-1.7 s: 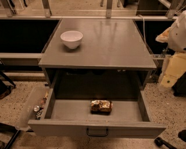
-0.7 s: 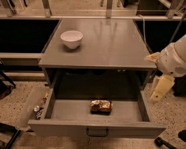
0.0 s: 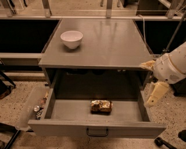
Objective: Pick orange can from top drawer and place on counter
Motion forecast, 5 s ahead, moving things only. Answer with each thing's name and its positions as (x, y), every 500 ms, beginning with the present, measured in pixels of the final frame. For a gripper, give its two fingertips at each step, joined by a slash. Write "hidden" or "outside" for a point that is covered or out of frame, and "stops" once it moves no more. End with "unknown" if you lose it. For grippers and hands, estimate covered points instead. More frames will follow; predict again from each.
robot gripper: (146, 106)/(140, 66) (129, 109)/(123, 72) (112, 111)/(107, 78) (100, 114)/(96, 82) (99, 116)/(98, 83) (97, 120)/(100, 84) (94, 117)/(101, 78) (92, 111)/(101, 71) (94, 107)/(103, 70) (96, 104)/(105, 70) (99, 107)/(109, 74)

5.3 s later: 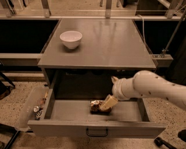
orange can: (101, 106) (101, 106) (101, 106) (101, 106) (101, 106) (101, 106) (101, 106) (99, 101) (96, 96) (93, 88) (88, 74)
robot gripper: (101, 109)/(112, 77) (101, 118)/(111, 85) (99, 117)/(109, 86) (100, 119)/(110, 89) (99, 118)/(108, 91) (97, 115)/(104, 94) (96, 112)/(100, 96) (94, 107)/(98, 92) (92, 102)/(96, 88) (89, 94)/(92, 80) (83, 81)/(87, 65)

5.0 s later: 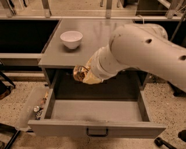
orange can: (88, 74) (89, 73) (90, 68) (94, 57) (99, 51) (104, 43) (110, 33) (116, 38) (119, 42) (120, 45) (120, 45)
robot gripper: (83, 81)/(87, 65) (84, 79)/(87, 63) (85, 75)/(88, 58) (89, 63)/(92, 48) (94, 57)/(98, 42) (100, 49)/(104, 34) (105, 38)/(109, 24) (111, 42)/(115, 30) (114, 46)/(119, 34) (116, 49)/(120, 37) (116, 49)/(120, 38)

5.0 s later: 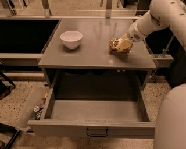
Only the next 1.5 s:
orange can: (120, 45) (121, 45) (122, 46) (124, 48)
robot gripper: (116, 49)/(120, 38) (116, 49)/(120, 38) (116, 53)/(124, 33) (117, 56)/(126, 29)

